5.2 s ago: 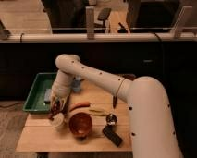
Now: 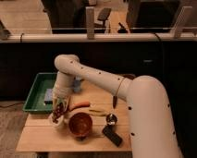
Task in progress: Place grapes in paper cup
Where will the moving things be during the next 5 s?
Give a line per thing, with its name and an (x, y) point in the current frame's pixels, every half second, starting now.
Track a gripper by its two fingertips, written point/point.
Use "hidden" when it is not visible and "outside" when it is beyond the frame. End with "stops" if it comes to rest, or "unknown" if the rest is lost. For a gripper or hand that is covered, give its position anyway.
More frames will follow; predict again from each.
bunch of dark red grapes: (58, 113) (59, 113) (59, 113) (60, 113) (60, 113) (60, 113) (61, 113) (61, 113) stops
robot's right gripper: (58, 112)/(56, 111) (59, 112)/(56, 111) (59, 112)/(56, 111) (60, 112)/(57, 111) (60, 112)/(57, 111) (60, 112)/(58, 111) (61, 112)/(58, 112) (62, 112)/(59, 112) stops

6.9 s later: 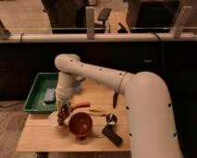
bunch of dark red grapes: (63, 114) (63, 114) (62, 114) (59, 111) (59, 110) (65, 108) (72, 107) (74, 107) stops
white paper cup: (56, 120) (56, 120) (56, 120) (57, 120) (57, 120) (60, 119) (62, 119) stops
robot's right gripper: (63, 114)/(60, 114) (63, 114)/(60, 114) (63, 114)/(60, 114) (60, 111)/(56, 111) (63, 109)/(47, 110) (67, 107)/(42, 108) stops

